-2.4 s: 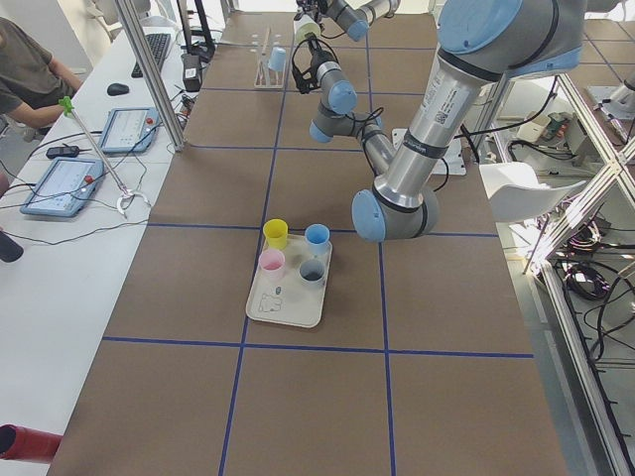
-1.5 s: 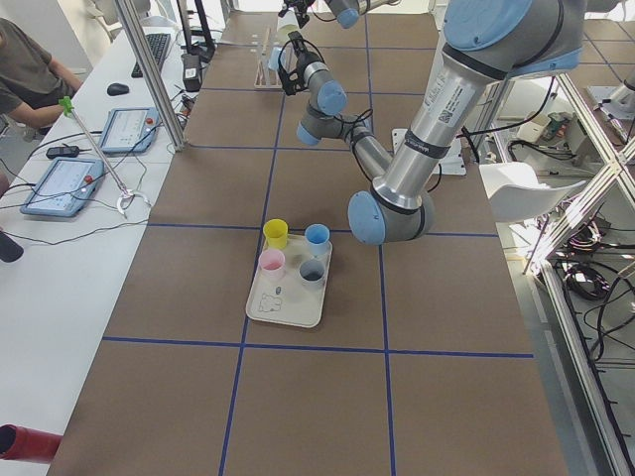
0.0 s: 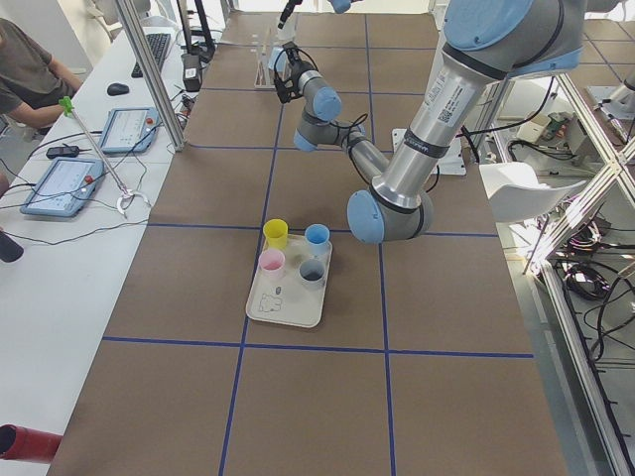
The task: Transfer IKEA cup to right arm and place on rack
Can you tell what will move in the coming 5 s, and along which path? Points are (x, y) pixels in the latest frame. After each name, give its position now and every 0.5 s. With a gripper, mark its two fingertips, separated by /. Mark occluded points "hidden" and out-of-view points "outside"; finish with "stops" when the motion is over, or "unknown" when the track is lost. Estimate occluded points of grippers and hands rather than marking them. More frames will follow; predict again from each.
pale cream cup: (286, 31) (281, 34) (280, 37) (279, 40) (280, 44) stops
robot's left gripper: (290, 63)/(285, 46) (291, 62)/(286, 45) (291, 62)/(286, 45) (291, 62)/(286, 45) (292, 62)/(287, 44) (292, 62)/(287, 45) (290, 64)/(286, 46) (265, 91)/(266, 72) (244, 157)/(252, 143) (258, 231)/(268, 218) (278, 267)/(290, 251)
robot's right gripper: (279, 31)/(282, 26) (273, 33)/(277, 28) (272, 35)/(276, 29) (272, 36)/(276, 31) (273, 40)/(277, 34) (274, 43)/(278, 37) (271, 43)/(276, 35) (271, 39)/(276, 32) (276, 34)/(281, 28) stops

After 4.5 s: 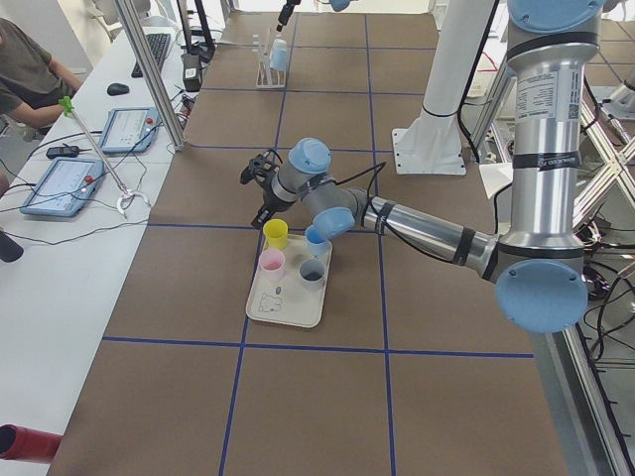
grey cup: (312, 274) (312, 274) (312, 274) (312, 274) (312, 274) (312, 274) (312, 274) (311, 274) (301, 272) (294, 237) (289, 181)
robot's left gripper: (256, 228)/(267, 215) (278, 266)/(290, 250) (289, 289)/(302, 266) (297, 293)/(306, 267) (299, 294)/(307, 268) (302, 294)/(311, 269) (304, 293)/(312, 272) (307, 282)/(307, 281) (296, 282)/(296, 281) (285, 248)/(285, 247) (286, 183)/(286, 182)

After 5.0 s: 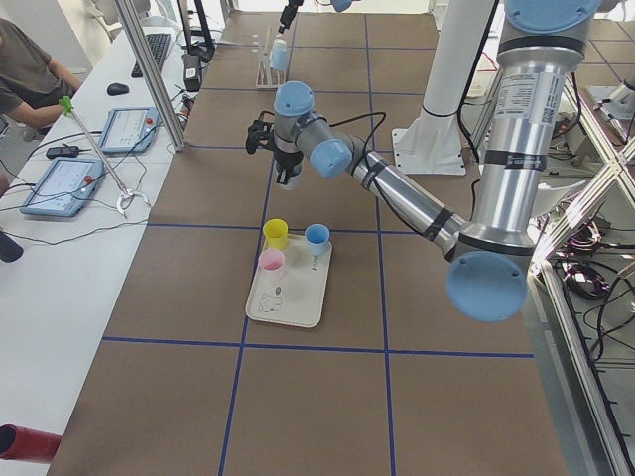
grey cup: (289, 177) (286, 138) (283, 99) (281, 64) (283, 48) (286, 41) (288, 37) (291, 33) (290, 27) (290, 22) (290, 22)
robot's left gripper: (287, 177)/(287, 177) (304, 125)/(304, 124) (293, 96)/(293, 95) (284, 72)/(283, 72) (288, 58)/(288, 58) (291, 54)/(291, 53) (293, 46)/(292, 45) (296, 42)/(296, 42) (296, 37)/(296, 37) (295, 34)/(295, 33) (296, 35)/(294, 31)
robot's right gripper: (280, 36)/(286, 32) (281, 38)/(289, 37) (284, 29)/(294, 35) (286, 20)/(298, 34) (284, 17)/(297, 34) stops

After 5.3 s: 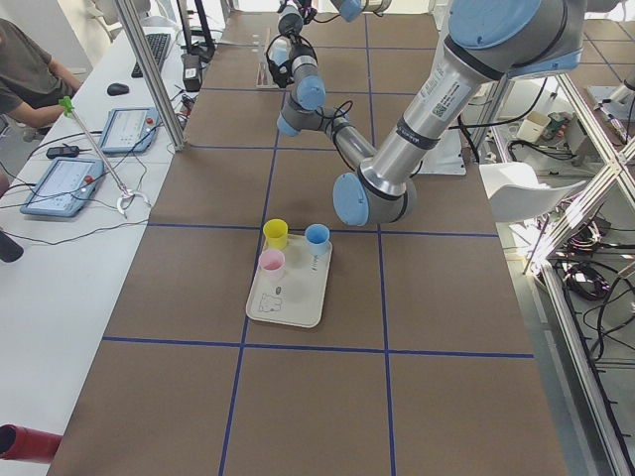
grey cup: (290, 22) (281, 21) (275, 19) (273, 15) (275, 15) (278, 19) (281, 22) (281, 25) stops
robot's left gripper: (297, 37)/(293, 28) (296, 43)/(289, 26) (291, 48)/(284, 30) (286, 54)/(280, 36) stops
robot's right gripper: (280, 16)/(292, 31) (275, 14)/(287, 29) (263, 15)/(272, 23) (263, 14)/(269, 13) (267, 15)/(271, 9) (271, 20)/(275, 14) (275, 25)/(278, 18) (275, 28)/(279, 21) stops

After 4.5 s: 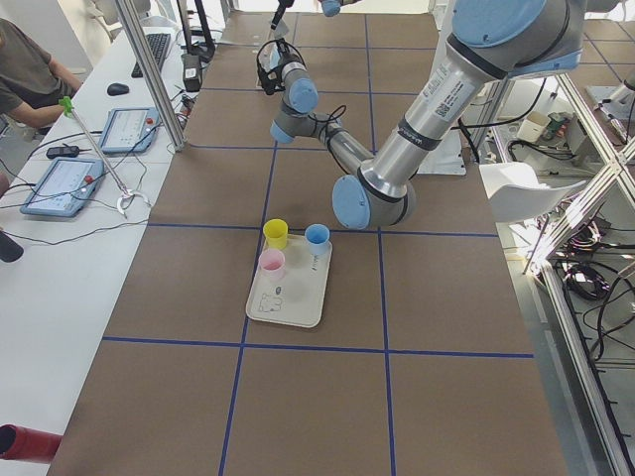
grey cup: (279, 29) (278, 28) (277, 27) (276, 28) (276, 29) (277, 33) (277, 36) (278, 39) stops
robot's left gripper: (285, 57)/(278, 39) (285, 56)/(278, 39) (285, 56)/(279, 39) (285, 56)/(279, 38) (285, 56)/(279, 38) (285, 56)/(279, 38) (285, 56)/(279, 38) (285, 58)/(279, 41) (265, 78)/(262, 58) (227, 147)/(231, 127) (207, 221)/(218, 204)

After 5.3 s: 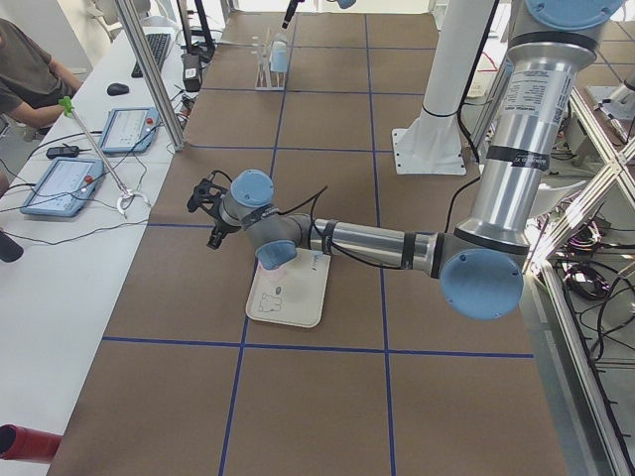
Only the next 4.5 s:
pink cup: (272, 264) (272, 264) (272, 264) (272, 264) (272, 264) (272, 264) (265, 251) (252, 229) hidden hidden
robot's left gripper: (212, 242)/(222, 225) (223, 261)/(231, 244) (235, 268)/(242, 250) (251, 276)/(259, 258) (264, 279)/(270, 262) (270, 275)/(271, 270) (260, 271)/(261, 271) (246, 212)/(247, 211) (277, 127)/(277, 127) (289, 87)/(289, 86)
robot's right gripper: (283, 31)/(287, 22) (284, 32)/(287, 23) (285, 32)/(287, 24) (285, 32)/(288, 24) (285, 32)/(288, 24) (286, 33)/(289, 24) (286, 34)/(289, 25) (285, 36)/(288, 28) (282, 54)/(288, 51) (285, 49)/(295, 57)

